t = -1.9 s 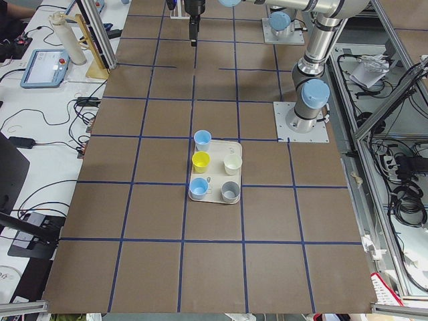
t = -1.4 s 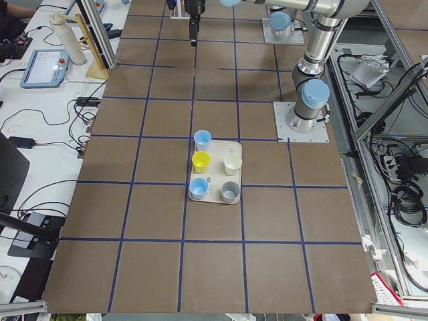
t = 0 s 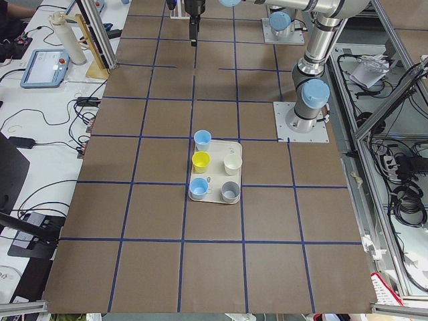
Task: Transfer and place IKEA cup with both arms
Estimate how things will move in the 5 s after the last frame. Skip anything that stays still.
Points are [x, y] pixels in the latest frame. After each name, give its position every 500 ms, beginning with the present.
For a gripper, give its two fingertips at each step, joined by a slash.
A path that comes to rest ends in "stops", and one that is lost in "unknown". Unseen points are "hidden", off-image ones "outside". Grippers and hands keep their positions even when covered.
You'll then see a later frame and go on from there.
robot's left gripper: [194, 47]/[196, 33] [194, 46]/[196, 33] [194, 46]/[196, 33] [194, 46]/[196, 33] [195, 46]/[197, 32] [195, 47]/[197, 33] [199, 54]/[199, 35] [199, 50]/[196, 27] [199, 32]/[194, 10] [203, 17]/outside [206, 12]/outside

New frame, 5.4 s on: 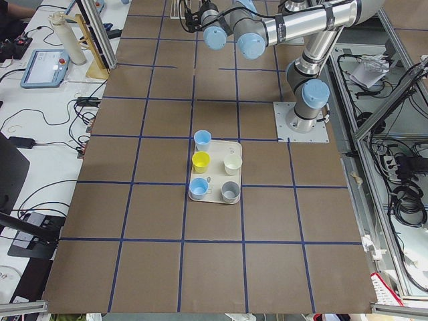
pink cup: hidden hidden hidden [207, 13] [214, 54] [221, 95] [224, 120] [227, 139] [229, 143] stops
robot's left gripper: [206, 5]/outside outside outside [207, 20]/[207, 19] [213, 62]/[213, 62] [221, 103]/[221, 102] [224, 131]/[224, 130] [224, 145]/[224, 144] [225, 148]/[225, 147] [226, 148]/[226, 148] [224, 152]/[227, 142]

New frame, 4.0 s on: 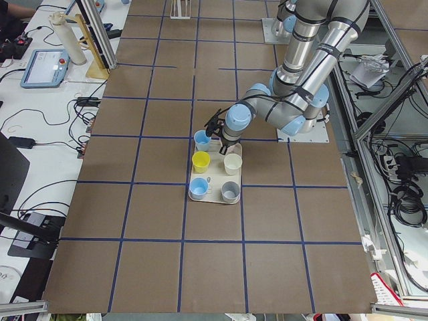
robot's left gripper: [225, 148]/[225, 147] [226, 148]/[226, 148] [224, 152]/[227, 141] [218, 141]/[222, 122] [209, 105]/[211, 87] [207, 76]/[207, 60] [207, 62]/[207, 49] [205, 52]/[205, 40] [202, 53]/[205, 39] stops

